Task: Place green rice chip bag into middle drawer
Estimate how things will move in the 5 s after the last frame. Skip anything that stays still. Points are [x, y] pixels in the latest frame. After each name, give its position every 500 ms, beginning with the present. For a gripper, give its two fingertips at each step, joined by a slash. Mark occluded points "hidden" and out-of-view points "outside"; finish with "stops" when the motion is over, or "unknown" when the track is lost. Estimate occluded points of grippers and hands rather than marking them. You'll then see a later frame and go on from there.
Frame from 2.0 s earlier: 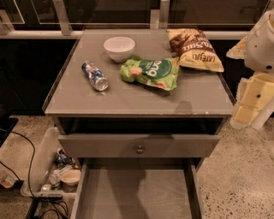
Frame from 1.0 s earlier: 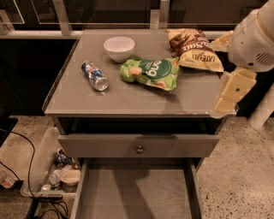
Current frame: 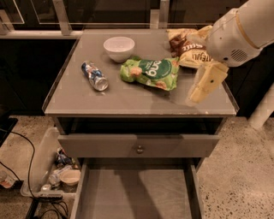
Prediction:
robot gripper: [187, 37]/[190, 103] [166, 38]/[168, 99] [152, 41]/[153, 98] [154, 41]/[153, 95] [157, 42]/[154, 93] [157, 44]/[153, 92] [152, 49]/[149, 94] [149, 56]/[146, 88] [147, 62]/[145, 82] [146, 64]/[145, 78] [146, 64]/[145, 76]

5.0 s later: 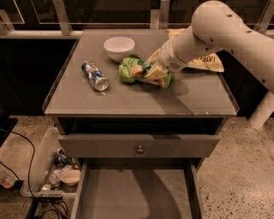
green rice chip bag: [146, 71] [151, 72] [160, 73] [172, 80] [187, 98] [185, 105] [178, 122] [173, 153] [167, 169] [164, 173] [168, 171]
robot gripper: [146, 64]/[145, 76] [151, 63]/[150, 76] [161, 62]/[159, 78] [174, 68]/[172, 86] [189, 87]/[187, 105] [188, 92]/[185, 112] [181, 108]/[177, 130] [175, 141]/[172, 163] [168, 160]/[167, 181] [165, 166]/[163, 184] [167, 165]/[166, 180]

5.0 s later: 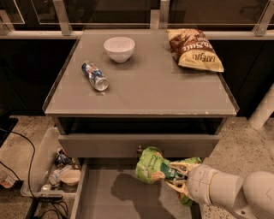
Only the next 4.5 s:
green rice chip bag: [168, 171] [169, 171] [167, 176] [164, 180] [161, 180] [159, 181] [158, 182] stops
robot gripper: [167, 165]/[166, 180] [169, 166]/[167, 181] [167, 170]/[165, 185] [164, 175]/[162, 188] [161, 175]/[158, 188] [158, 176]/[156, 188] [158, 177]/[155, 189] [157, 178]/[154, 190] stops

